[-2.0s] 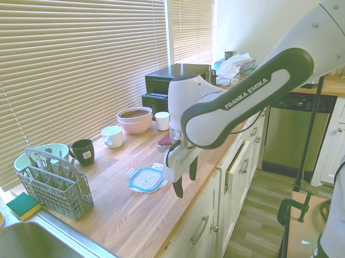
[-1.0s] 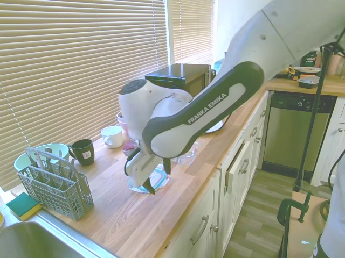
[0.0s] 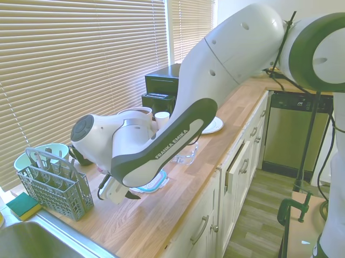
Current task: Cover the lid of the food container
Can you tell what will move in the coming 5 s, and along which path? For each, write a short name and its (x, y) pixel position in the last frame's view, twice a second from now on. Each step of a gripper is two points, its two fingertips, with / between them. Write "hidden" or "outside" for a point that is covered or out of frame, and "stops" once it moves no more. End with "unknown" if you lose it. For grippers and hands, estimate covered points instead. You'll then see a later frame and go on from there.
clear lid with blue rim: (147, 179) (147, 179) (147, 179) (147, 179) (147, 179) (150, 177) (153, 175) stops
robot gripper: (140, 198)/(153, 175) (140, 200)/(151, 175) (136, 197)/(148, 172) (137, 195)/(148, 171) (139, 193)/(149, 169) (141, 191)/(150, 169) (143, 186)/(150, 171) (145, 182)/(149, 175) (145, 178)/(147, 175) (143, 175)/(146, 172) (147, 169)/(150, 165)

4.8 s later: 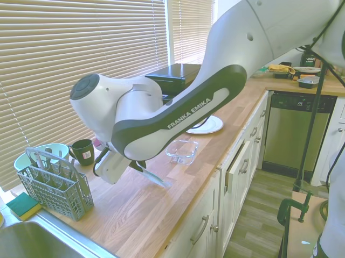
clear lid with blue rim: (153, 177) (157, 173) (165, 166) (174, 157) (182, 148) (181, 144) (177, 142) (180, 142) (183, 143) (181, 143) (178, 142)
robot gripper: (143, 171)/(146, 168) (153, 164)/(156, 161) (164, 156)/(167, 153) (174, 146)/(177, 143) (183, 136)/(186, 133) (184, 131)/(187, 128) (180, 128)/(183, 125) (186, 128)/(188, 126) (191, 130)/(193, 128) (190, 133)/(192, 131) (187, 136)/(189, 134)

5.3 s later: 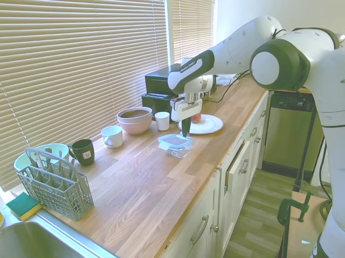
robot gripper: (184, 137)/(187, 135) (183, 134)/(186, 132) (186, 134)/(188, 132) (188, 135)/(190, 133) (188, 131)/(190, 129) (189, 132)/(191, 130) (189, 132)/(192, 131) (190, 133)/(192, 131) (190, 133)/(193, 131) (190, 133)/(194, 131) (190, 133)/(196, 129)

